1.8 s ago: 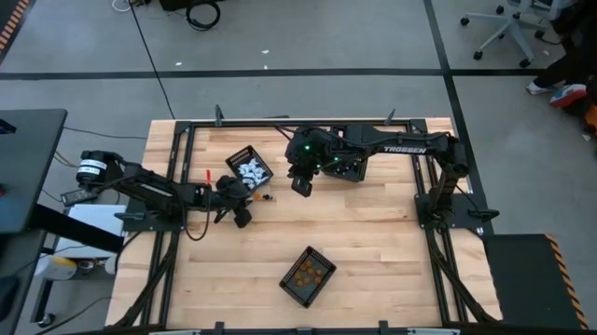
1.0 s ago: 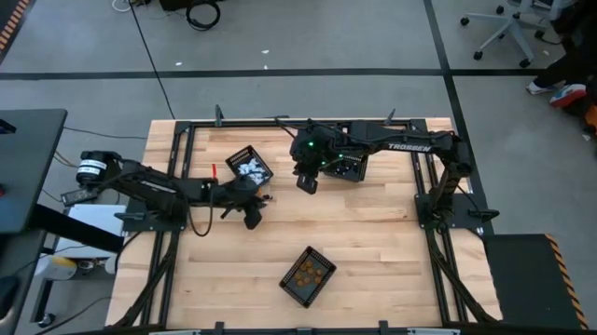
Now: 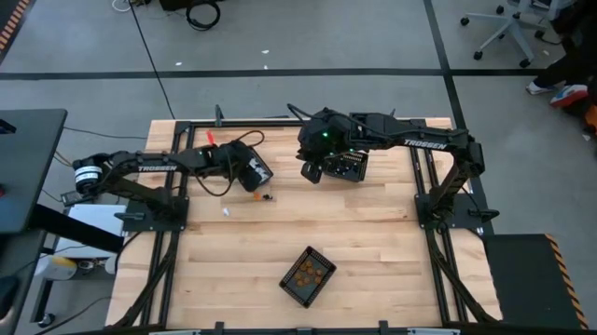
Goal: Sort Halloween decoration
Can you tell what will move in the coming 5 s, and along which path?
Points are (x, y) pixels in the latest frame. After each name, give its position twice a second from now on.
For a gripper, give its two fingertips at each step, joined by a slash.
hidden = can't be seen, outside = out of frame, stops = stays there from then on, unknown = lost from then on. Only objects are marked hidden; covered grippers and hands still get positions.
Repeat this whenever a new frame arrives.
robot's left gripper: (249, 164)/(256, 170) (244, 189)/(248, 196) (224, 208)/(230, 219) (222, 207)/(230, 218) (224, 212)/(228, 217) (228, 214)/(231, 218) (233, 212)/(237, 218) (238, 208)/(243, 218) (237, 210)/(242, 219) (240, 215)/(242, 218) (243, 215)/(244, 218)
robot's right gripper: (297, 157)/(298, 152) (298, 169)/(300, 164) (290, 170)/(291, 165) stops

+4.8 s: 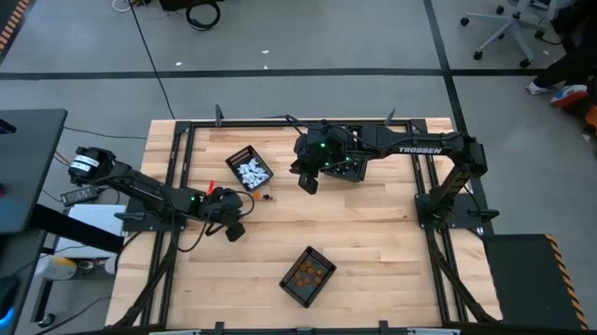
robot's left gripper: (241, 215)/(243, 217) (244, 215)/(245, 218) (247, 210)/(249, 213) (250, 174)/(252, 176) (254, 169)/(256, 171) (273, 193)/(275, 202) (275, 195)/(276, 205) (271, 195)/(271, 203) (272, 198)/(272, 199) (309, 182)/(309, 182) (284, 201)/(283, 206)
robot's right gripper: (290, 172)/(291, 167) (290, 172)/(291, 167) (291, 172)/(292, 167) (290, 173)/(291, 168) (290, 172)/(292, 168) (300, 158)/(301, 153) (298, 163)/(300, 158) (299, 164)/(300, 159) (302, 160)/(303, 156) (311, 150)/(313, 145) (312, 148)/(314, 143)

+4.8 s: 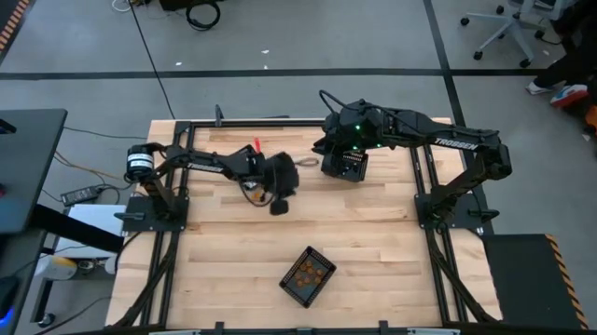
robot's left gripper: (296, 192)/(296, 193) (270, 200)/(265, 211) (265, 196)/(259, 206) (264, 196)/(262, 199) (267, 195)/(267, 195) (269, 194)/(268, 196) (265, 191)/(261, 200) (260, 187)/(257, 195) (257, 193)/(256, 195) (267, 191)/(267, 191) (301, 178)/(301, 178)
robot's right gripper: (312, 150)/(314, 145) (309, 147)/(311, 143) (299, 155)/(301, 151) (298, 157)/(300, 152) (298, 157)/(300, 153) (305, 156)/(307, 151) (305, 156)/(307, 151) (304, 156)/(306, 152) (304, 158)/(306, 153) (306, 155)/(308, 150) (313, 144)/(315, 140)

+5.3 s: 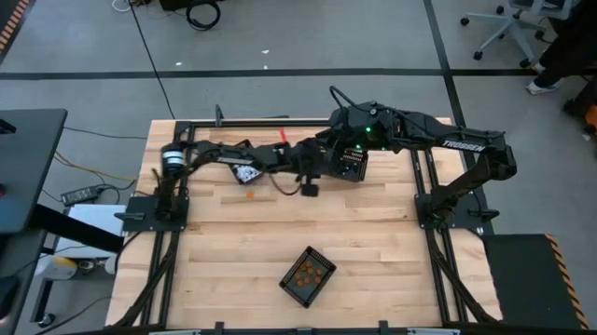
orange pumpkin decoration: (250, 195) (250, 195) hidden hidden hidden hidden hidden hidden hidden hidden (277, 202)
robot's left gripper: (325, 168)/(325, 168) (341, 164)/(341, 167) (334, 162)/(334, 169) (295, 162)/(295, 169) (256, 191)/(255, 199) (252, 194)/(247, 205) (253, 192)/(248, 201) (247, 194)/(244, 200) (251, 194)/(249, 198) (261, 193)/(260, 197) (268, 204)/(267, 207)
robot's right gripper: (313, 141)/(316, 136) (317, 138)/(320, 133) (320, 135)/(322, 130) (328, 127)/(331, 122) (321, 129)/(324, 124) (314, 133)/(317, 129) (313, 135)/(316, 130) (313, 134)/(316, 130) (312, 136)/(315, 131) (312, 138)/(315, 133) (315, 142)/(318, 137)

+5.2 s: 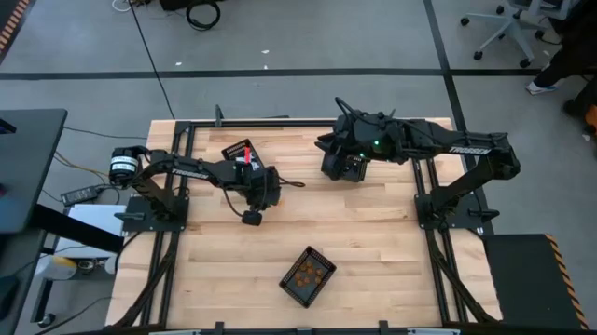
robot's left gripper: (271, 203)/(270, 206) (284, 197)/(283, 203) (289, 194)/(288, 204) (287, 197)/(286, 205) (286, 199)/(286, 203) (288, 205)/(288, 209) (286, 207)/(286, 209) (267, 214)/(266, 214) (261, 204)/(261, 204) (258, 198)/(258, 199) (258, 197)/(258, 198)
robot's right gripper: (315, 144)/(318, 139) (319, 148)/(322, 144) (319, 149)/(322, 144) (319, 149)/(322, 145) (319, 149)/(322, 144) (326, 145)/(329, 141) (329, 168)/(331, 163) (311, 197)/(312, 193) (287, 209)/(288, 198) (283, 212)/(285, 200) (285, 208)/(286, 203)

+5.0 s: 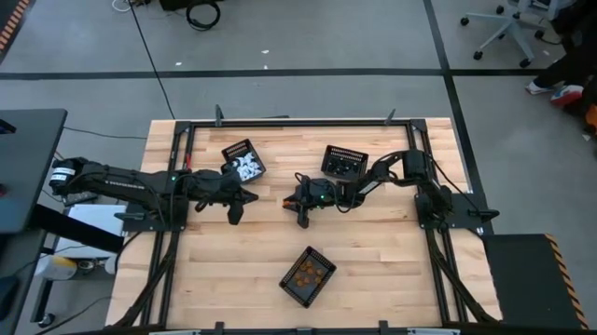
orange pumpkin decoration: (286, 204) (288, 205) (293, 234) (298, 264) (299, 276) hidden (304, 274) stops
robot's left gripper: (258, 197)/(258, 198) (258, 198)/(258, 198) (260, 202)/(260, 203) (261, 219)/(261, 219) (257, 230)/(257, 231) (254, 228)/(254, 229) (235, 193)/(235, 193) (218, 169)/(218, 169) (228, 173)/(228, 173) stops
robot's right gripper: (285, 208)/(286, 203) (285, 208)/(286, 204) (292, 228)/(291, 224) (307, 273)/(306, 268) (308, 277)/(309, 269) (306, 276)/(308, 265) (315, 228)/(316, 221) (355, 173)/(355, 169) (374, 165)/(374, 162) (378, 157)/(379, 156) (378, 157)/(379, 155)

